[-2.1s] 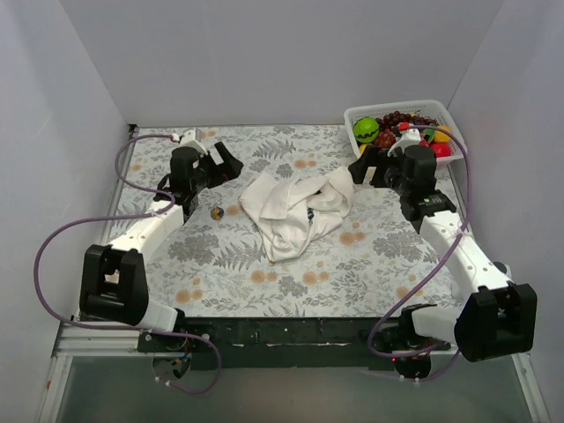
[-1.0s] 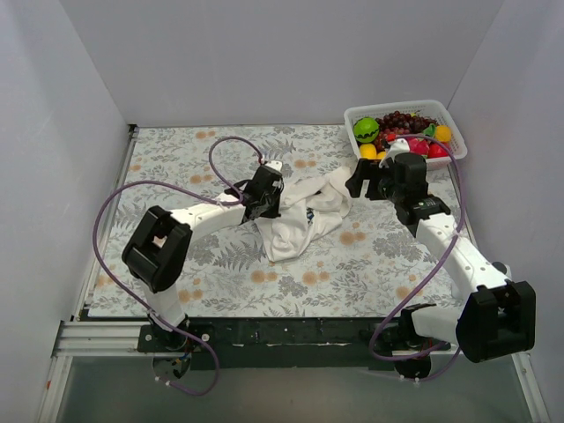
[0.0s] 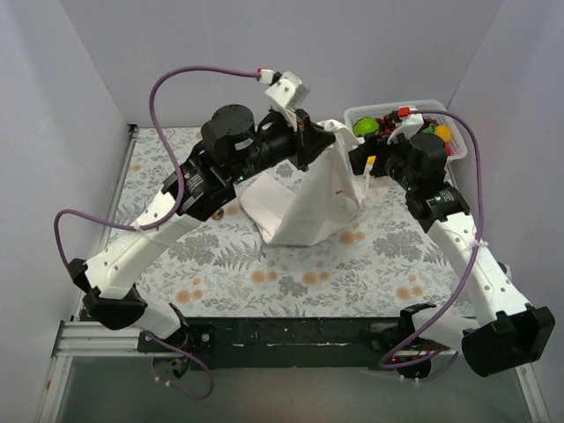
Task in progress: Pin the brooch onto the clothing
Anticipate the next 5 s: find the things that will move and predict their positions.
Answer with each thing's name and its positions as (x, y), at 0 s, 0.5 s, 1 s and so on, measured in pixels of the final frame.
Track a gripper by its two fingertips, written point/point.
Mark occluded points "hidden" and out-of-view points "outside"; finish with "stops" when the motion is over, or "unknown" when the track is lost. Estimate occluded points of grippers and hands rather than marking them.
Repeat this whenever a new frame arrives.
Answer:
white T-shirt with daisy print: (310, 193) (297, 215) (290, 215) (290, 215) (290, 216) (290, 215) (292, 181) (308, 154) (328, 182) (323, 223) (320, 224)
robot's left gripper: (335, 133)/(337, 135) (256, 164)/(258, 164) (238, 166)/(240, 166) (239, 167)/(241, 167) (240, 171)/(242, 170) (241, 169)/(243, 169) (244, 144)/(246, 144) (218, 73)/(220, 74) (199, 81)/(200, 83) (272, 116)/(274, 116) (262, 142)/(264, 142)
robot's right gripper: (348, 153)/(374, 149) (338, 183)/(361, 181) (328, 210)/(347, 209) (318, 220)/(332, 222) (320, 217)/(332, 222) (322, 207)/(322, 207) (333, 160)/(333, 160) (402, 69)/(402, 69) (430, 90)/(430, 90) (368, 130)/(368, 130) (347, 151)/(347, 151)

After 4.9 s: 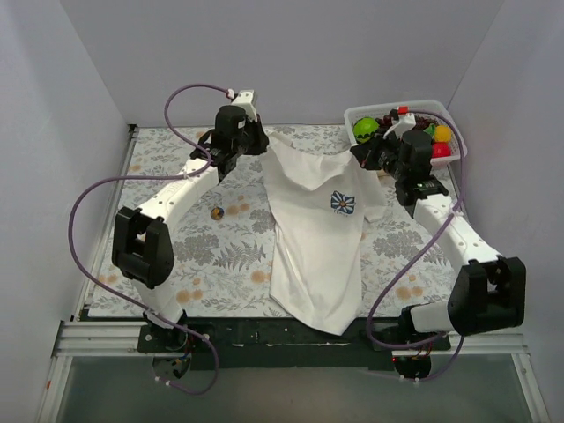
white T-shirt with daisy print: (321, 224) (319, 224) (317, 225) (316, 223) (314, 221) (309, 201) (308, 203) (308, 204) (307, 205) (306, 182) (307, 167)
robot's left gripper: (266, 139)/(268, 139) (248, 144)/(253, 143) (236, 156)/(262, 150) (264, 223)/(288, 221) (278, 233)/(285, 232) (268, 207)/(271, 206) (251, 213)/(277, 207) (249, 215)/(275, 210) (248, 216)/(274, 211) (248, 215)/(273, 210) (267, 229)/(292, 226)
robot's right gripper: (353, 147)/(353, 147) (332, 151)/(332, 151) (320, 157)/(334, 156) (343, 228)/(359, 228) (348, 251)/(348, 251) (331, 200)/(331, 200) (337, 214)/(355, 213) (351, 254)/(364, 255) (348, 268)/(348, 268) (317, 151)/(317, 151) (320, 103)/(320, 103)

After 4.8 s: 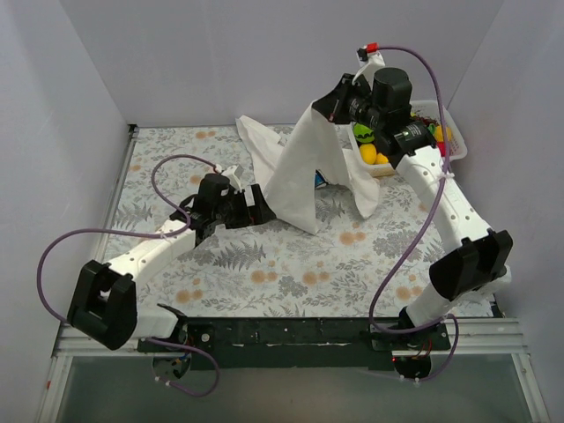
white T-shirt with daisy print: (306, 168) (309, 166) (310, 167) (310, 172) (305, 179) (302, 182) (301, 182) (301, 181) (303, 177) (305, 181) (307, 184)
robot's left gripper: (252, 220)/(276, 216) (294, 226)/(321, 227) (300, 226)/(309, 226) (265, 221)/(267, 221) (230, 206)/(255, 221) (228, 211)/(259, 208) (230, 242)/(252, 228) (244, 240)/(246, 239) (240, 213)/(241, 212) (262, 178)/(263, 178) (245, 216)/(275, 222)
robot's right gripper: (315, 104)/(315, 104) (320, 103)/(320, 103) (324, 102)/(324, 102) (341, 119)/(341, 119) (353, 178)/(353, 178) (357, 176)/(357, 176) (354, 170)/(354, 170) (352, 154)/(352, 154) (350, 154)/(350, 154) (349, 204)/(349, 204) (350, 228)/(350, 228)

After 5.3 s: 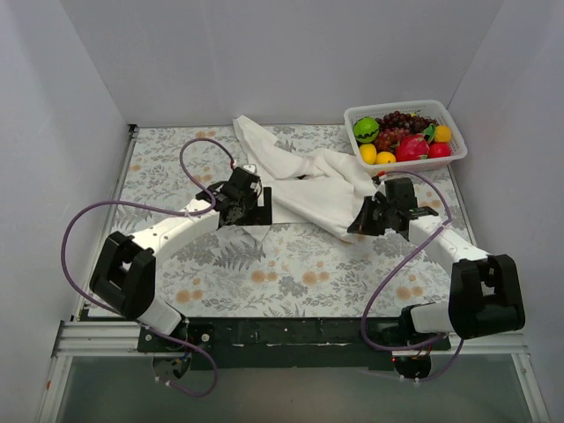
white T-shirt with daisy print: (307, 184) (307, 184) (307, 185) (307, 185) (307, 182) (307, 167) (312, 128) (298, 187) (297, 123) (299, 110) (293, 156)
robot's left gripper: (241, 221)/(270, 220) (248, 238)/(272, 240) (258, 237)/(260, 237) (252, 230)/(254, 230) (253, 227)/(255, 227) (254, 152)/(256, 151) (196, 46)/(199, 46) (220, 44)/(222, 44) (201, 16)/(203, 16) (199, 65)/(201, 65) (168, 47)/(170, 47)
robot's right gripper: (349, 229)/(349, 229) (348, 224)/(348, 224) (348, 226)/(348, 226) (346, 235)/(357, 237) (339, 248)/(340, 248) (330, 147)/(330, 147) (435, 59)/(435, 59) (406, 43)/(406, 43) (384, 11)/(384, 11) (381, 67)/(381, 67) (422, 72)/(422, 72)

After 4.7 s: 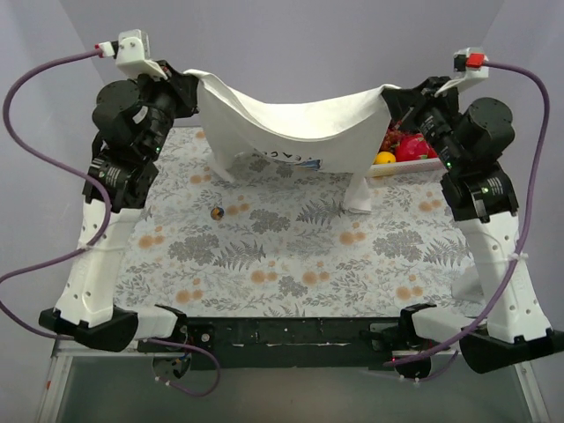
white T-shirt with daisy print: (293, 135) (293, 170) (290, 134) (287, 98) (285, 161) (286, 179) (288, 192) (287, 206) (286, 217) stops
robot's left gripper: (192, 74)/(194, 73) (173, 43)/(176, 43) (200, 21)/(203, 20) (175, 9)/(177, 9) (203, 164)/(205, 163) (213, 207)/(215, 206) (215, 236)/(217, 234) (215, 267)/(216, 266) (204, 297)/(225, 282) (205, 234)/(234, 218) (196, 217)/(204, 210)
robot's right gripper: (386, 89)/(386, 89) (421, 64)/(421, 64) (372, 32)/(372, 32) (388, 2)/(388, 2) (350, 187)/(350, 187) (358, 222)/(358, 222) (365, 249)/(365, 249) (373, 274)/(373, 274) (374, 290)/(375, 290) (351, 245)/(373, 250) (345, 235)/(351, 236)

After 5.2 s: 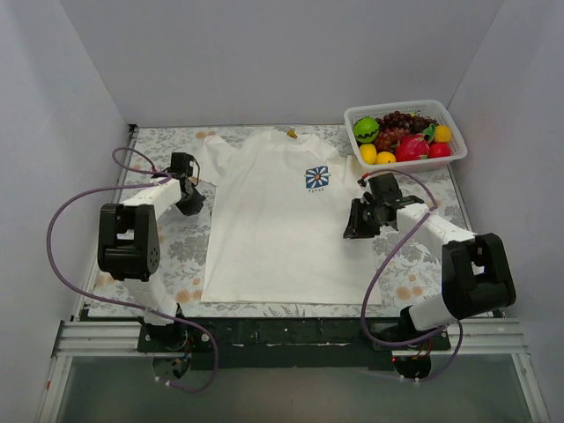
round blue and orange brooch: hidden hidden hidden hidden hidden (208, 212) (198, 219) stops
robot's left gripper: (196, 212)/(197, 211) (210, 217)/(211, 217) (224, 216)/(225, 216) (236, 215)/(237, 214) (237, 206)/(238, 205) (207, 207)/(208, 207) (185, 201)/(194, 192) (204, 176)/(205, 175) (195, 175)/(195, 174) (181, 182)/(182, 181) (171, 182)/(186, 169)
robot's right gripper: (344, 235)/(349, 236) (343, 230)/(348, 231) (344, 230)/(349, 231) (344, 230)/(349, 231) (344, 230)/(349, 231) (343, 227)/(348, 228) (341, 226)/(346, 226) (339, 222)/(344, 223) (338, 221)/(343, 221) (338, 223)/(343, 224) (333, 227)/(337, 227)

